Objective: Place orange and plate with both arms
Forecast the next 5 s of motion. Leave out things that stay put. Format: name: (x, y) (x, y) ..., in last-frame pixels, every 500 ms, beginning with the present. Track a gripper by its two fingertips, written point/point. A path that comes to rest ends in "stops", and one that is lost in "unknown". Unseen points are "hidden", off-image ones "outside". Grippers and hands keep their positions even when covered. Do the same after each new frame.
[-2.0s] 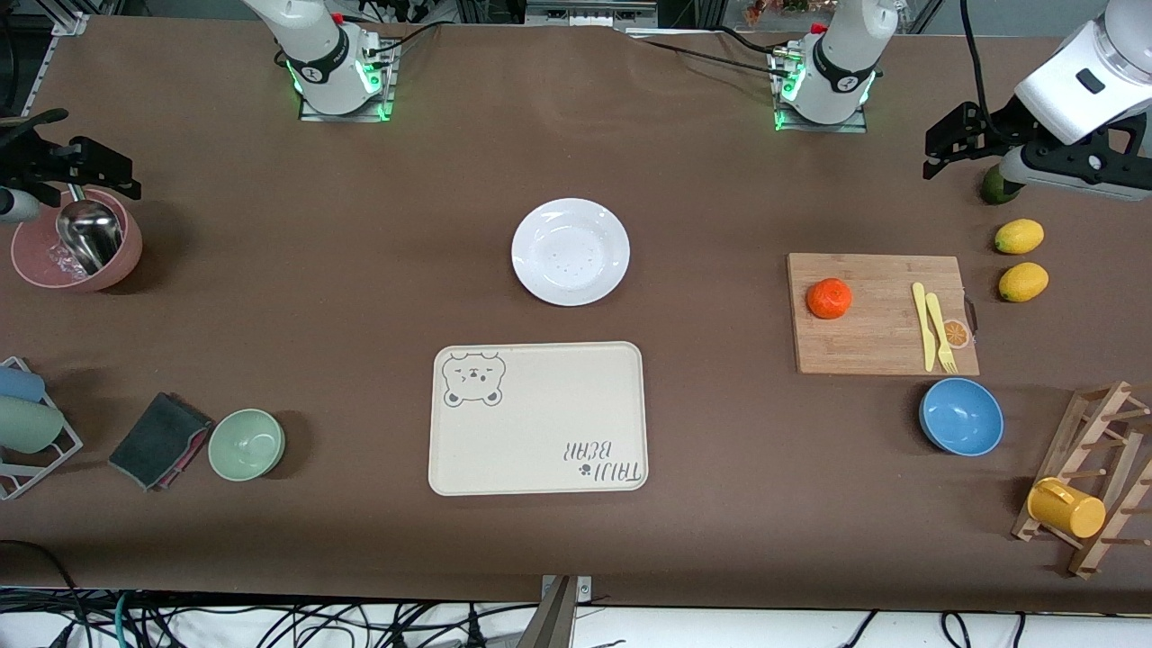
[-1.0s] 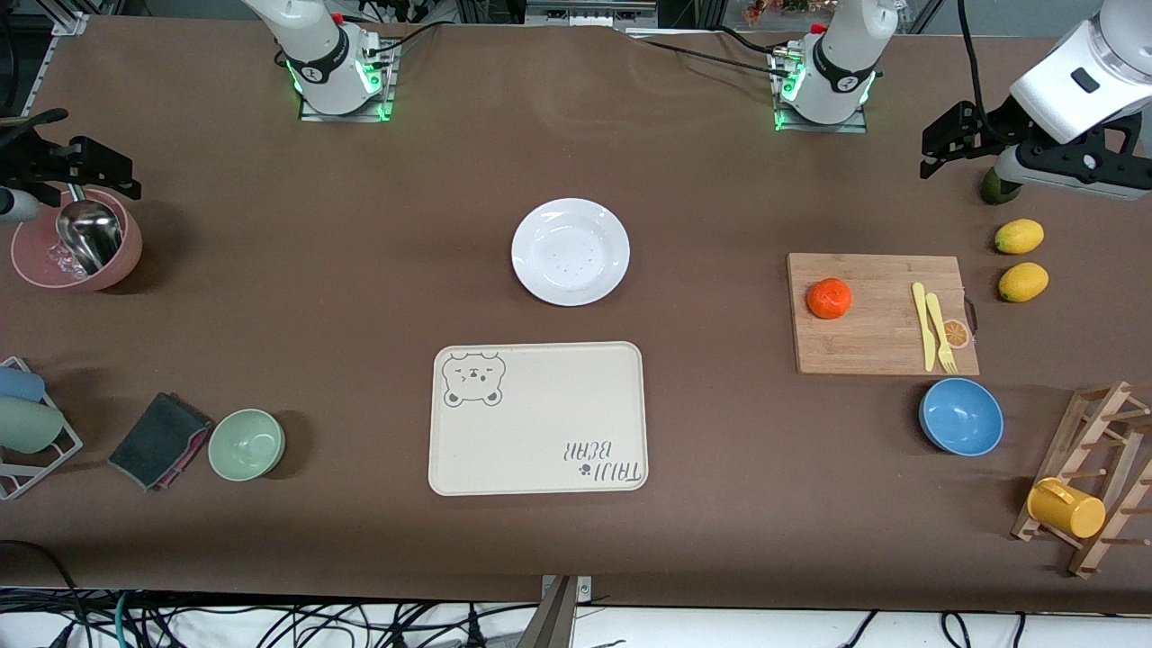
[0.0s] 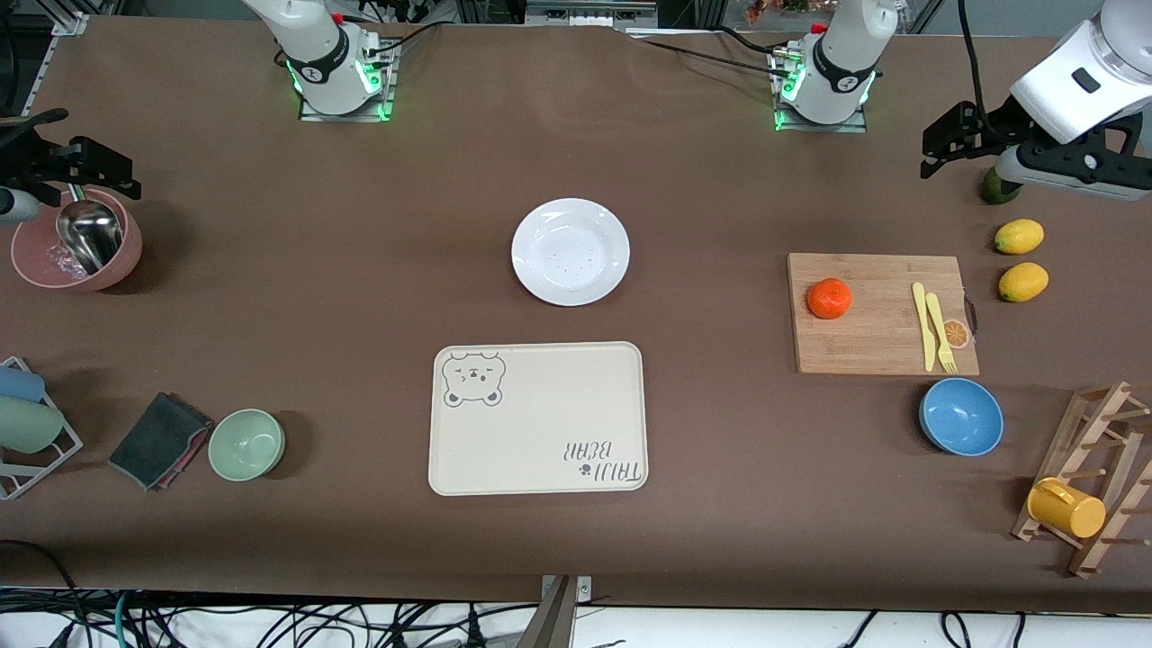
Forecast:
orange: (828, 299) (828, 299) (828, 299) (828, 299) (828, 299) (828, 299) (828, 299) (828, 299) (826, 299) (818, 297) (775, 285)
robot's left gripper: (926, 171)/(1000, 185) (926, 170)/(1000, 185) (934, 173)/(1008, 186) (923, 206)/(992, 217) (875, 255)/(933, 263) (843, 270)/(895, 274) (822, 276)/(871, 276) (806, 290)/(853, 289) (803, 293)/(849, 292) stops

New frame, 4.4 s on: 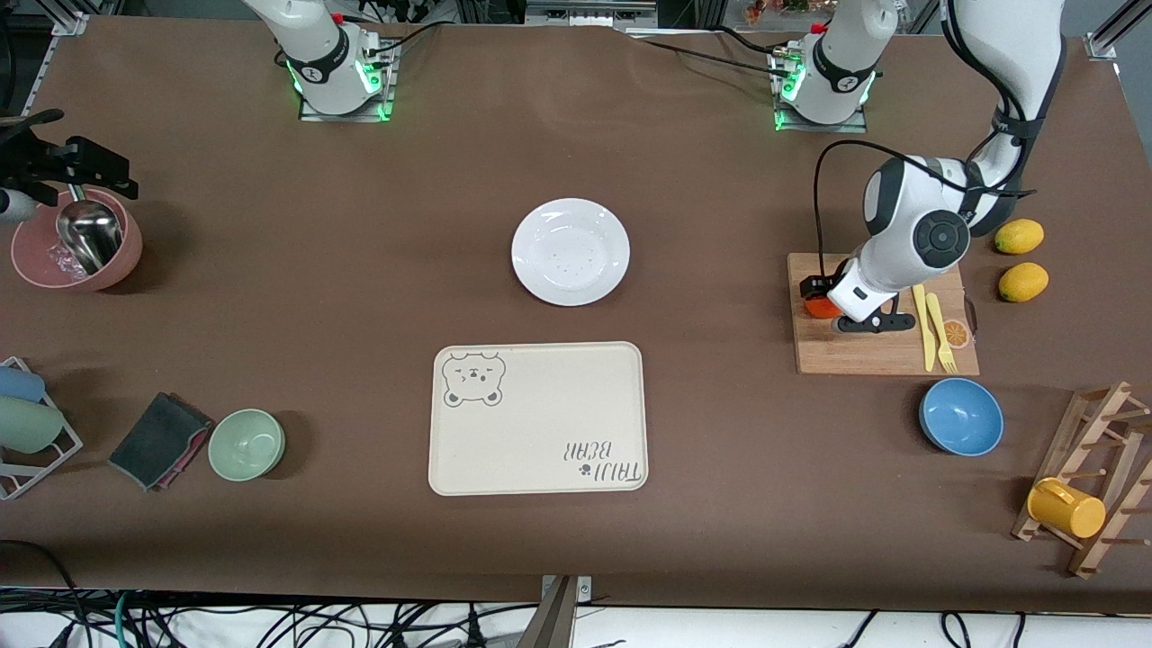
orange: (826, 299) (783, 287) (739, 275) (657, 254) (579, 235) (576, 239) stops
robot's left gripper: (808, 295)/(845, 293) (812, 297)/(847, 295) (739, 272)/(775, 275) (627, 233)/(665, 236) (557, 230)/(592, 227) (553, 235)/(587, 231) (549, 240)/(590, 233) (560, 245)/(607, 235) (663, 232)/(715, 211) (815, 193)/(876, 179) (930, 183)/(999, 188)
robot's right gripper: (58, 198)/(132, 192) (58, 198)/(132, 192) (57, 198)/(131, 192) (57, 198)/(130, 192) (57, 198)/(130, 192) (57, 197)/(130, 191) (57, 197)/(130, 191) (58, 197)/(131, 191) (189, 231)/(243, 218) (356, 281)/(391, 268) (451, 278)/(479, 263)

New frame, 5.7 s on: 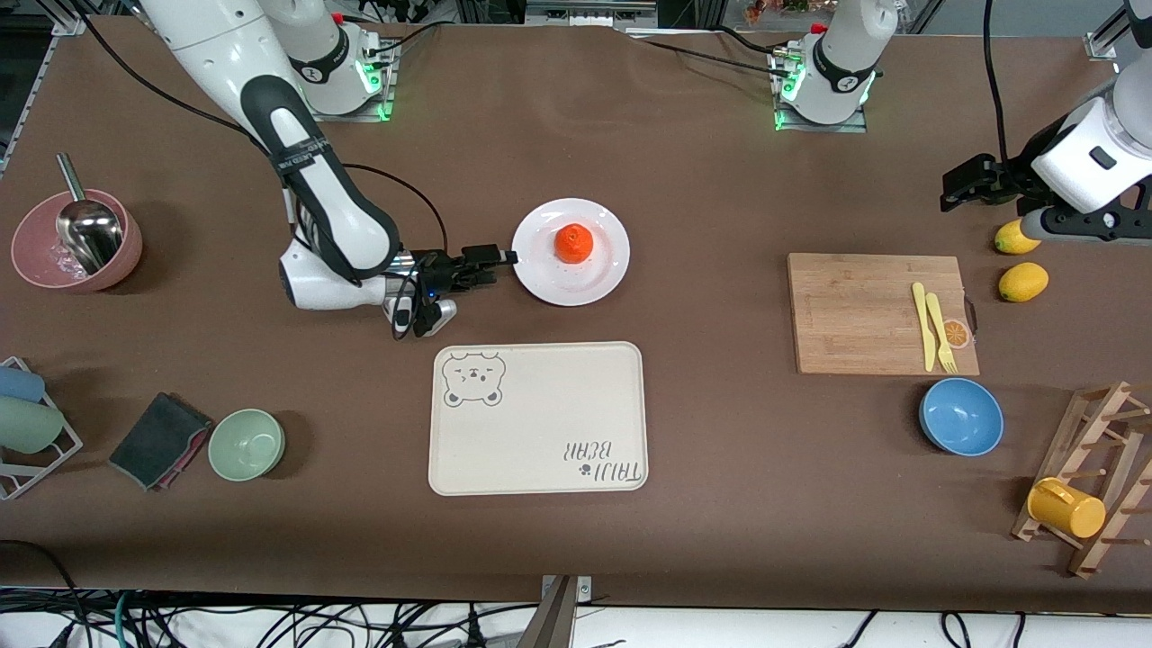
orange: (572, 243) (572, 243) (573, 243) (578, 244) (573, 267) (518, 340) (519, 389) (557, 398) stops
white plate: (571, 252) (571, 252) (571, 252) (576, 253) (569, 276) (512, 349) (514, 398) (550, 407) stops
robot's left gripper: (946, 203)/(1017, 207) (961, 203)/(1035, 207) (973, 203)/(1049, 206) (969, 201)/(1046, 205) (972, 197)/(1048, 201) (965, 185)/(1041, 190) stops
robot's right gripper: (495, 276)/(516, 257) (507, 275)/(529, 256) (525, 266)/(540, 252) (536, 259)/(537, 259) (533, 282)/(534, 281) (465, 350)/(466, 349) (470, 397)/(471, 397) (507, 401)/(508, 400) (502, 400)/(513, 396) (460, 409)/(493, 390) (393, 398)/(439, 375)

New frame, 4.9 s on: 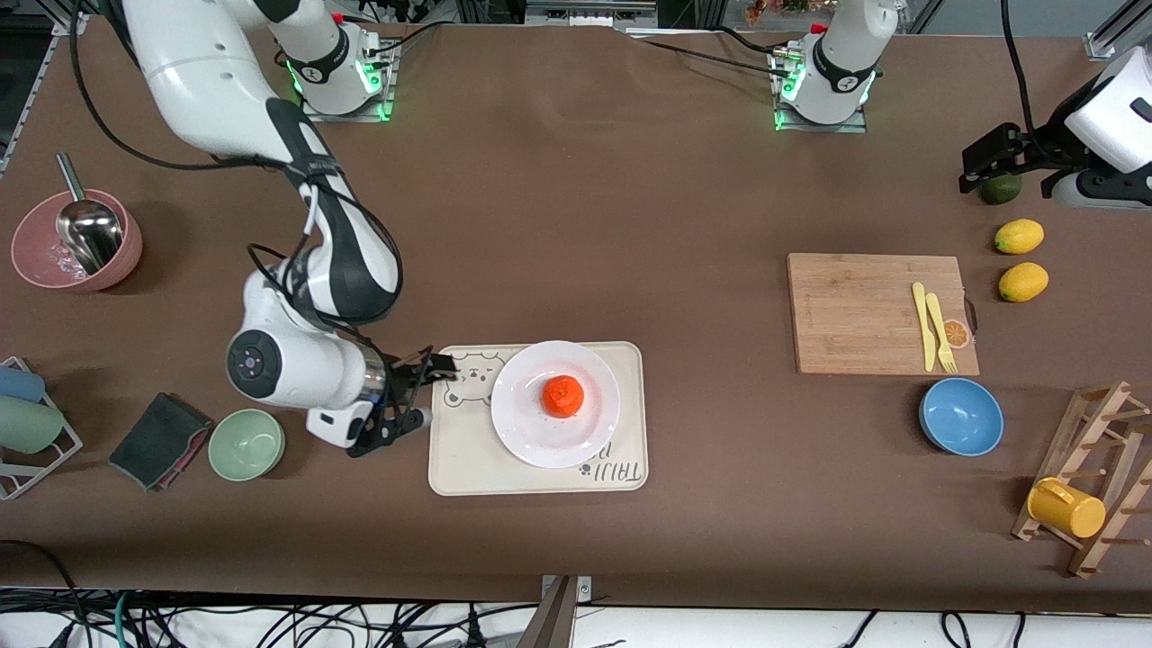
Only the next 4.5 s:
robot's right gripper: (409, 400)/(454, 378) (230, 354)/(292, 336) (113, 284)/(187, 272) (40, 185)/(115, 182) (49, 177)/(121, 182) (76, 191)/(150, 192) (65, 200)/(140, 202) stops

